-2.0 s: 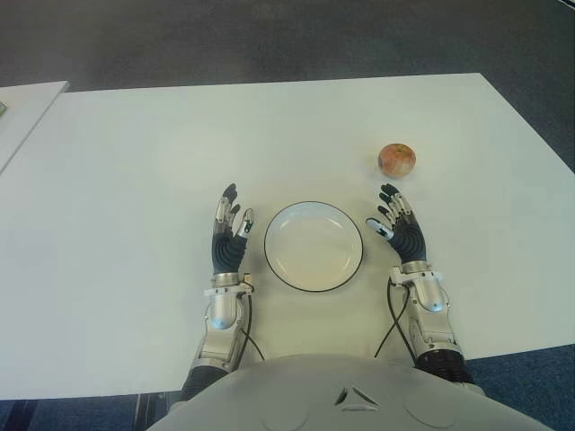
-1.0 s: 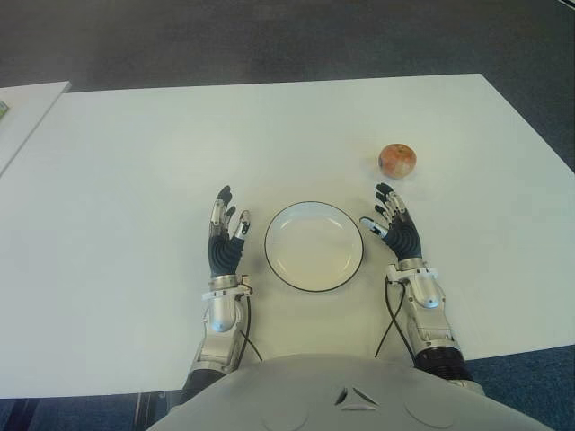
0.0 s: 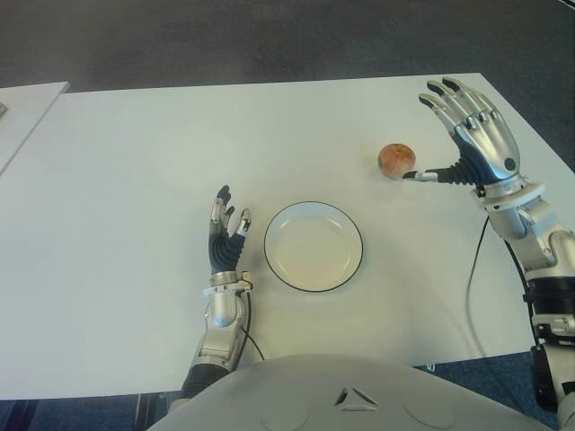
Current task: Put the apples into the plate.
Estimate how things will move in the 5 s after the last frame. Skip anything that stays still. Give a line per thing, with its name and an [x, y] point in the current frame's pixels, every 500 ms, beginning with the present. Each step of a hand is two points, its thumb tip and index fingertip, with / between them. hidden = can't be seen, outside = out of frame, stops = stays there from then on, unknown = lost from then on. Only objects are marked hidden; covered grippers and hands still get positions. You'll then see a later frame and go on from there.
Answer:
left robot hand: [247, 210]/[226, 187] [246, 208]/[225, 185] [244, 208]/[224, 184] [242, 207]/[220, 182] [243, 206]/[222, 181] [244, 204]/[225, 179] [241, 203]/[220, 177] [237, 202]/[215, 174] [233, 201]/[210, 172] [230, 200]/[208, 170] [229, 200]/[206, 169]
right robot hand: [403, 177]/[420, 97] [390, 147]/[399, 75] [371, 148]/[375, 92] [361, 153]/[367, 100] [358, 154]/[368, 104] [360, 159]/[370, 110] [372, 162]/[385, 115] [378, 165]/[393, 121] [381, 172]/[399, 131] [381, 175]/[400, 136] [379, 180]/[398, 141]

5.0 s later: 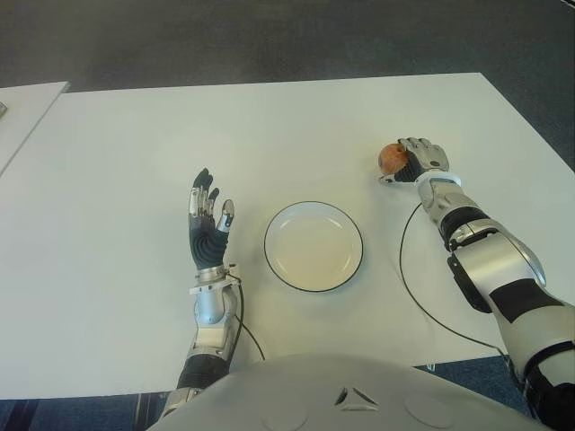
red apple: [396, 160] [395, 160] [395, 160] [396, 161] [396, 162] [393, 163] [389, 163] [390, 163] [389, 163] [387, 163] [384, 163]
left robot hand: [229, 200]/[206, 169] [225, 212]/[199, 178] [222, 223]/[191, 186] [226, 256]/[198, 222] [225, 261]/[197, 227] [226, 262]/[198, 228] [227, 262]/[199, 228] [227, 261]/[199, 226] [228, 259]/[198, 225] [227, 257]/[195, 223] [225, 255]/[192, 221]

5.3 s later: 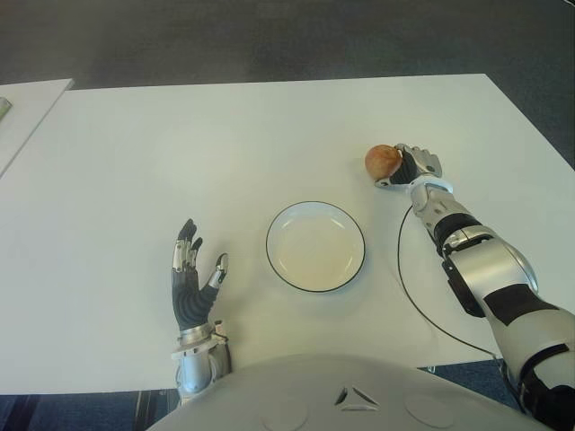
red apple: [383, 163] [380, 162] [377, 162] [377, 162] [377, 162] [374, 163] [370, 164] stops
right robot hand: [376, 183]/[395, 146] [373, 183]/[392, 145] [371, 183]/[390, 145] [371, 183]/[390, 145] [371, 183]/[390, 145] [365, 183]/[388, 149] [360, 183]/[383, 150] [359, 183]/[380, 149] [358, 182]/[380, 149] [357, 179]/[378, 145] [354, 170]/[373, 135]

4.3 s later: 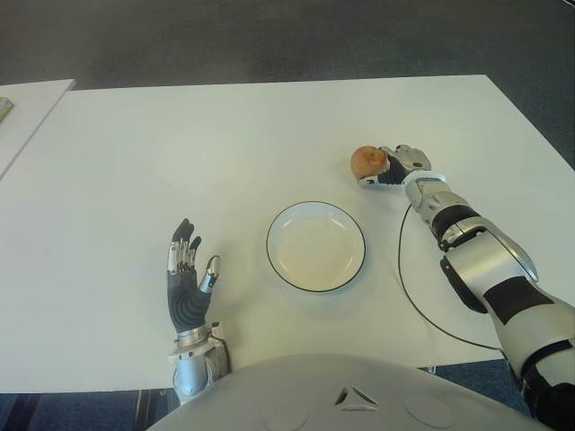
right robot hand: [358, 182]/[379, 149] [355, 173]/[375, 139] [353, 164]/[371, 129] [352, 160]/[370, 127] [351, 158]/[370, 124] [351, 155]/[370, 123] [347, 156]/[366, 123] [340, 158]/[357, 125] [332, 160]/[348, 127] [327, 162]/[342, 129] [325, 162]/[341, 129]

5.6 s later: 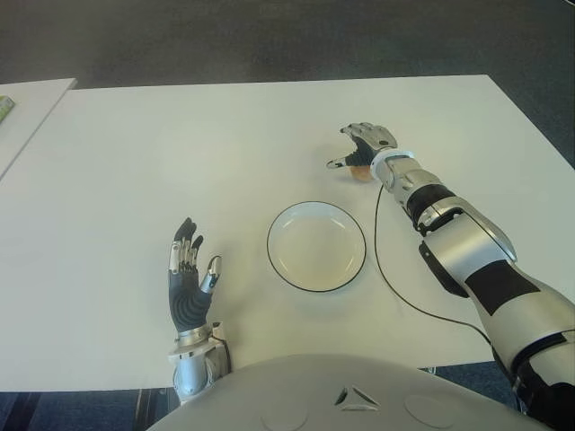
left robot hand: [218, 257]/[189, 218] [218, 257]/[189, 218] [218, 256]/[189, 218] [218, 255]/[189, 218] [220, 254]/[191, 218] [221, 251]/[195, 218] [222, 250]/[198, 218] [218, 255]/[193, 225] [218, 259]/[191, 229] stops
right robot hand: [327, 165]/[341, 131] [330, 169]/[342, 133] [331, 171]/[345, 137] [331, 177]/[345, 143] [329, 177]/[345, 143] [328, 178]/[344, 143] [333, 180]/[348, 149] [337, 186]/[353, 156] stops

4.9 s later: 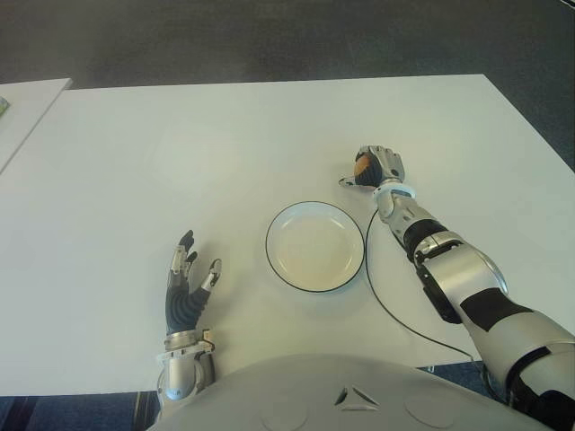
red apple: [371, 168] [370, 167] [371, 136] [346, 124] [331, 148] [311, 184] [306, 204] [313, 223] [321, 233] [329, 243] [326, 242]
left robot hand: [218, 260]/[190, 231] [219, 253]/[190, 225] [220, 249]/[190, 219] [217, 250]/[188, 219] [215, 249]/[185, 219] [215, 249]/[186, 219] [218, 248]/[190, 218] [221, 248]/[194, 217] [223, 246]/[196, 217] stops
right robot hand: [339, 182]/[357, 155] [339, 181]/[356, 154] [341, 157]/[355, 126] [316, 149]/[325, 112] [308, 176]/[309, 138] [296, 217]/[288, 178] [297, 240]/[283, 200] [308, 260]/[290, 221] [319, 271]/[297, 233] [330, 282]/[305, 245] [325, 279]/[303, 242]

